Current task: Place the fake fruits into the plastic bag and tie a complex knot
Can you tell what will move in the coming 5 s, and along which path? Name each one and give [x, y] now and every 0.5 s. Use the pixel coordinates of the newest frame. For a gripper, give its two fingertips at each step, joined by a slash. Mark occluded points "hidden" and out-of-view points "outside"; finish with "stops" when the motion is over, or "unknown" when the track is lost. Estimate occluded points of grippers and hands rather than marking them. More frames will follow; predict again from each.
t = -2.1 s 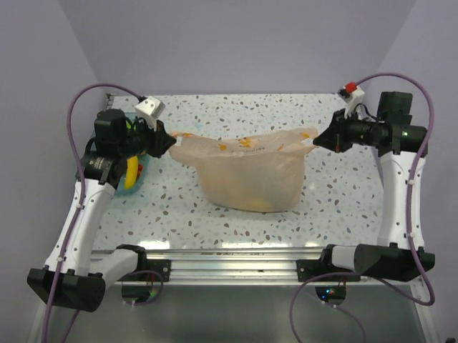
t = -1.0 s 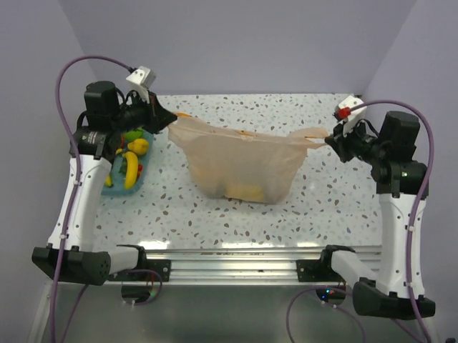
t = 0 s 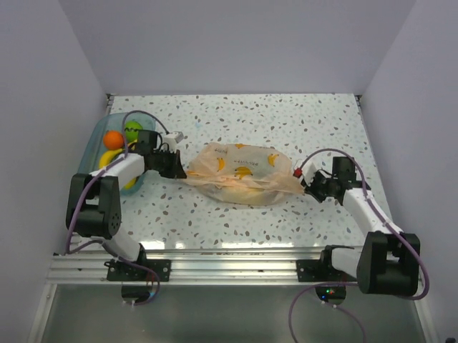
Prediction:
robot's left gripper: [184, 176]/[184, 176] [185, 145]/[185, 145] [196, 138]/[196, 138] [176, 107]/[194, 125] [243, 140]/[244, 173] [261, 141]/[259, 168] [253, 154]/[253, 154] [249, 161]/[249, 161] [251, 168]/[251, 168] [250, 170]/[250, 170] [252, 178]/[252, 178]
robot's right gripper: [307, 191]/[307, 191] [315, 169]/[315, 169] [309, 168]/[309, 167] [310, 163]/[310, 163] [305, 162]/[305, 162] [307, 164]/[307, 163] [302, 173]/[317, 146] [293, 186]/[301, 158] [271, 178]/[276, 149] [268, 156]/[269, 155] [266, 160]/[266, 160]

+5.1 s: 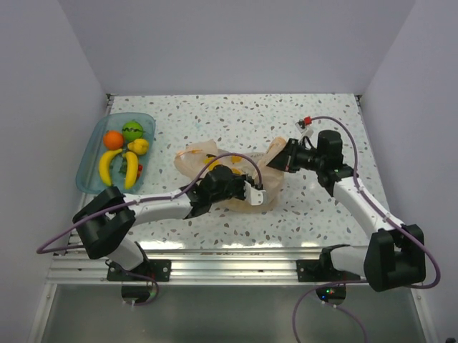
robot's left gripper: [251, 178]/[251, 178] [251, 176]/[251, 176] [253, 178]/[253, 178] [260, 180]/[260, 180] [240, 149]/[244, 171] [150, 131]/[164, 153] [189, 140]/[195, 164] [225, 130]/[225, 155] [216, 140]/[216, 140] [183, 128]/[189, 154] [207, 119]/[211, 144]
robot's right gripper: [266, 162]/[266, 162] [270, 163]/[283, 158] [261, 158]/[275, 153] [261, 157]/[265, 157] [262, 151]/[262, 151] [262, 157]/[262, 157] [260, 159]/[261, 159] [259, 161]/[259, 161] [265, 159]/[265, 159] [276, 163]/[276, 162] [272, 171]/[272, 171]

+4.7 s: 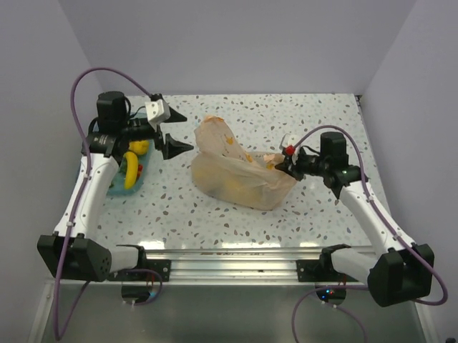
translucent peach plastic bag: [237, 171] [237, 175] [238, 179] [238, 182] [242, 179] [241, 181] stops
robot's left gripper: [187, 120]/[194, 146] [213, 115]/[217, 139] [201, 133]/[201, 133] [188, 172]/[188, 172] [196, 158]/[196, 158] [241, 170]/[241, 170] [251, 153]/[251, 153] [253, 159]/[253, 159] [228, 144]/[233, 162] [214, 151]/[219, 180] [209, 151]/[209, 178]
robot's right gripper: [275, 166]/[275, 166] [270, 173]/[270, 173] [272, 180]/[272, 180] [270, 187]/[270, 187] [269, 159]/[269, 159] [251, 170]/[251, 169] [245, 173]/[246, 171] [242, 175]/[243, 173] [244, 170]/[244, 170] stops

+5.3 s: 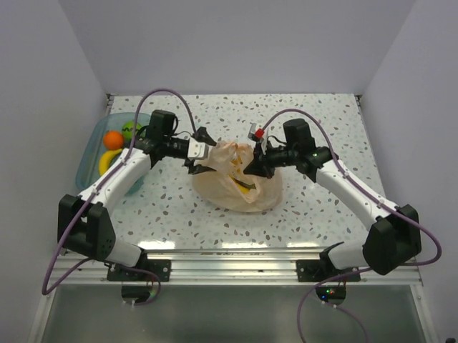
translucent peach plastic bag: [238, 179] [239, 182] [240, 184] [241, 182] [241, 181] [243, 185] [243, 187] [242, 186] [251, 178] [263, 181] [262, 192]
robot's left gripper: [220, 147]/[217, 170] [227, 177]/[227, 177] [233, 167]/[233, 167] [238, 165]/[238, 165] [244, 163]/[244, 163] [243, 167]/[243, 171] [226, 141]/[226, 160] [247, 149]/[246, 163] [255, 126]/[255, 126] [248, 160]/[248, 160] [255, 175]/[255, 175]
robot's right gripper: [244, 171]/[244, 171] [252, 165]/[252, 165] [247, 170]/[247, 170] [245, 174]/[246, 168] [241, 182]/[246, 164] [245, 174]/[245, 172] [245, 174]/[245, 173] [246, 175]/[246, 174] [254, 150]/[255, 149] [253, 168]/[254, 168] [254, 170]/[255, 171]

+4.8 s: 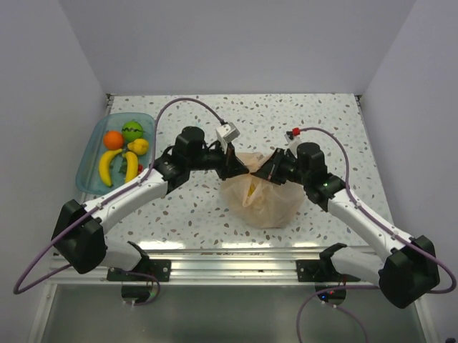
robot's left gripper: [249, 171]/[249, 171] [258, 178]/[258, 178] [258, 178]/[258, 178] [253, 180]/[253, 180] [256, 187]/[256, 187] [266, 193]/[266, 193] [264, 192]/[264, 192] [264, 193]/[264, 193] [256, 172]/[256, 172] [256, 140]/[256, 140] [261, 185]/[261, 185]
robot's right gripper: [253, 171]/[253, 171] [257, 173]/[260, 174] [263, 168]/[274, 162] [269, 160]/[269, 160] [268, 155]/[268, 155] [267, 159]/[267, 159] [275, 174]/[291, 156] [269, 188]/[273, 172] [258, 171]/[258, 171] [273, 147]/[273, 147] [268, 172]/[268, 172]

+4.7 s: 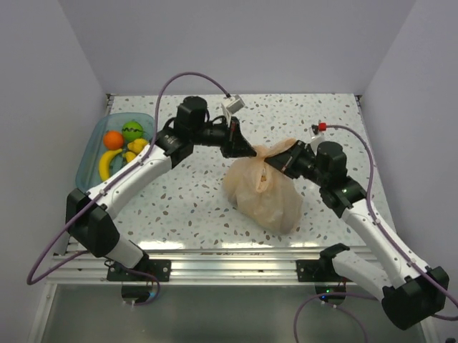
translucent peach plastic bag: [263, 187] [265, 201] [265, 201] [265, 202] [266, 202] [266, 204] [262, 208] [262, 202] [260, 200] stops
robot's left gripper: [256, 153]/[256, 153] [267, 184]/[267, 184] [264, 184]/[264, 184] [264, 183]/[264, 183] [264, 185]/[264, 185] [266, 191]/[266, 191] [266, 198]/[266, 198] [272, 192]/[272, 192] [263, 171]/[263, 171] [249, 177]/[249, 177] [248, 184]/[248, 184]
robot's right gripper: [267, 159]/[267, 159] [269, 171]/[269, 171] [265, 174]/[270, 177] [286, 170]/[296, 165] [289, 163]/[290, 163] [280, 186]/[280, 185] [267, 202]/[268, 201] [260, 198]/[263, 196] [254, 178]/[256, 176] [262, 192]/[263, 190] [280, 176]/[283, 173]

